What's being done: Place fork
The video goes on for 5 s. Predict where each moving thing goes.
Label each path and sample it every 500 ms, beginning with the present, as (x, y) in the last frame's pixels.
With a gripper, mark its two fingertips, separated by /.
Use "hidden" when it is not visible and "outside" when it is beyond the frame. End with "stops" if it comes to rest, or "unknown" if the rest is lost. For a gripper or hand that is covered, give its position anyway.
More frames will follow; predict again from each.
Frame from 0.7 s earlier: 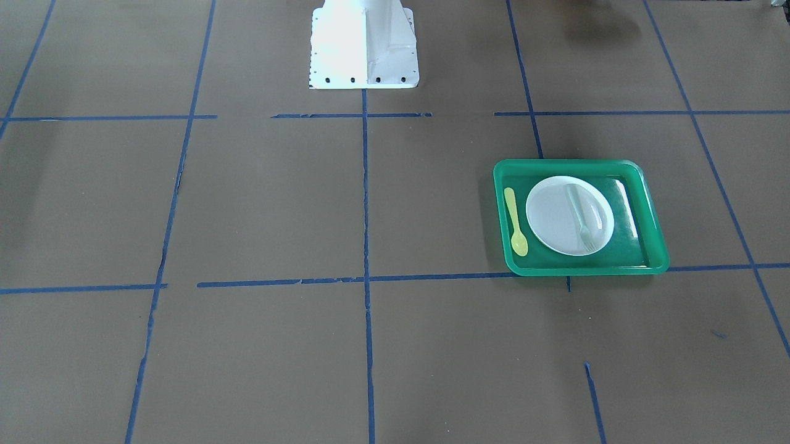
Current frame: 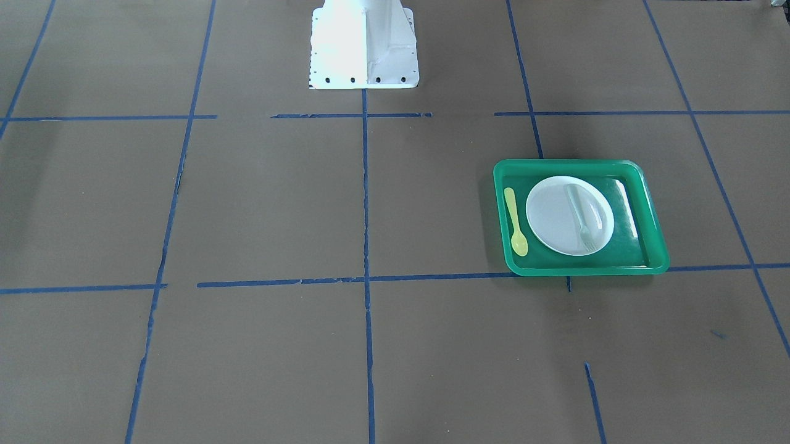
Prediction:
pale green plastic fork: (579, 216) (579, 216) (579, 216) (579, 216) (579, 216) (579, 216) (579, 216) (579, 216) (579, 216) (589, 216) (602, 216)
robot's left gripper: outside outside (786, 197)/(739, 189) (672, 211)/(632, 206) (621, 221)/(586, 218) (604, 221)/(575, 219) (595, 218)/(568, 217) (590, 217)/(566, 216) (584, 217)/(570, 216) (580, 215)/(573, 214) (612, 212)/(605, 212)

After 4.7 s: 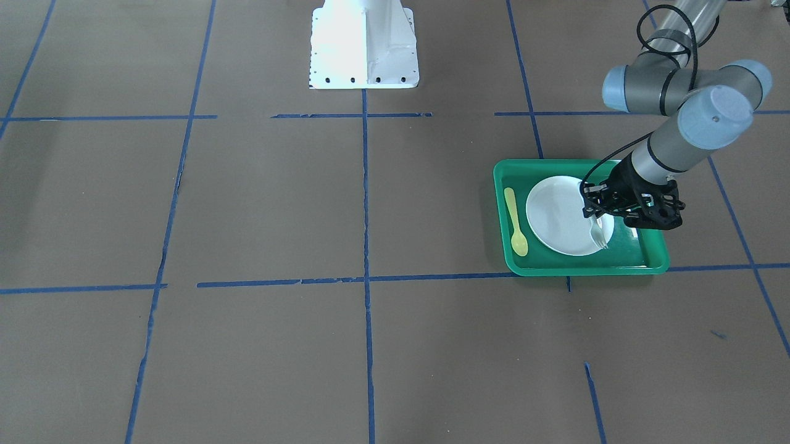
pale green plastic fork: (594, 216) (608, 216) (623, 216) (631, 217) stops
robot's left gripper: (592, 215)/(585, 214) (620, 211)/(613, 211) (631, 214)/(624, 214) (634, 217)/(627, 217) (635, 218)/(622, 217) (684, 223)/(668, 223) outside/(783, 208) outside outside stops

